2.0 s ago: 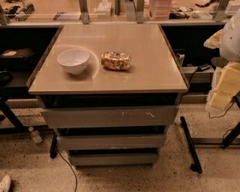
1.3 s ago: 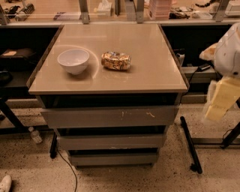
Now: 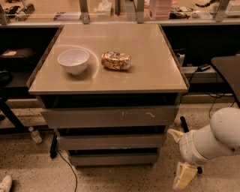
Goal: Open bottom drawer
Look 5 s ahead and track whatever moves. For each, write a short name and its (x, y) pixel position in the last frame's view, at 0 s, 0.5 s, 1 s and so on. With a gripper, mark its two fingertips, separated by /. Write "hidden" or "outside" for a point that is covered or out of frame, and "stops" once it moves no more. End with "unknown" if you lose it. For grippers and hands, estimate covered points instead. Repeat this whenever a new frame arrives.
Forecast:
robot gripper with yellow fingers: (168, 131)/(176, 189) (167, 138)/(174, 190) (163, 144)/(170, 190) (159, 148)/(165, 190) (156, 150)/(161, 190) (153, 152)/(157, 190) (150, 154)/(153, 190) (148, 152)/(150, 188) (146, 150)/(146, 184) (144, 148)/(143, 182) (144, 149)/(141, 182)

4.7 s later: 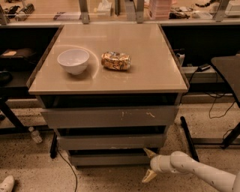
gray drawer: (113, 146) (113, 146) (113, 146) (113, 146) (113, 146) (113, 146) (113, 147) (113, 148) (113, 151) stops
robot gripper with yellow fingers: (144, 148)/(143, 182) (144, 150)/(141, 183) (143, 150)/(139, 181) (143, 149)/(138, 178) (142, 148)/(137, 176) (141, 148)/(136, 173) (139, 150)/(136, 167) (137, 153)/(135, 163) (137, 156)/(136, 165) stops

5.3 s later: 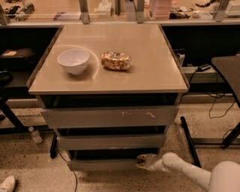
gray drawer: (113, 150) (113, 149) (113, 149) (113, 151) (113, 153) (113, 155) (113, 155) (113, 152) (113, 151) (113, 153) (114, 155)
robot gripper with yellow fingers: (137, 157)/(136, 165) (141, 152)/(138, 173) (142, 152)/(139, 173) (141, 156)/(140, 169) (141, 158)/(140, 170) (141, 161)/(140, 171) (141, 162)/(140, 171) (142, 156)/(140, 169) (142, 156)/(140, 169) (142, 158)/(141, 169) (143, 161)/(142, 170)

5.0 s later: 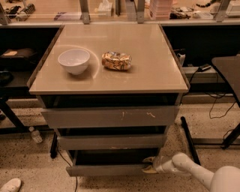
gray drawer: (114, 155) (114, 155) (114, 153) (114, 152) (114, 152) (114, 155) (113, 159) (114, 159) (114, 159) (114, 160) (114, 162)
robot gripper with yellow fingers: (143, 161)/(142, 170) (144, 161)/(143, 169) (145, 160)/(143, 167) (144, 159)/(143, 167) (144, 158)/(144, 168) (146, 162)/(145, 170) (147, 167)/(147, 175) (148, 168)/(147, 175) (148, 167)/(147, 175) (148, 169)/(148, 176) (150, 172)/(149, 179)

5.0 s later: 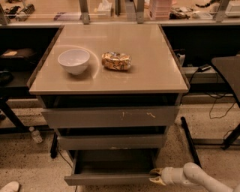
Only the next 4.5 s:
gray drawer: (114, 162) (114, 165) (114, 167) (114, 168) (114, 168) (114, 170) (114, 172) stops
robot gripper with yellow fingers: (150, 172)/(149, 179) (150, 176)/(150, 183) (151, 177)/(151, 184) (151, 178)/(151, 185) (151, 179)/(151, 186) (152, 181)/(152, 189) (153, 184)/(152, 190) stops

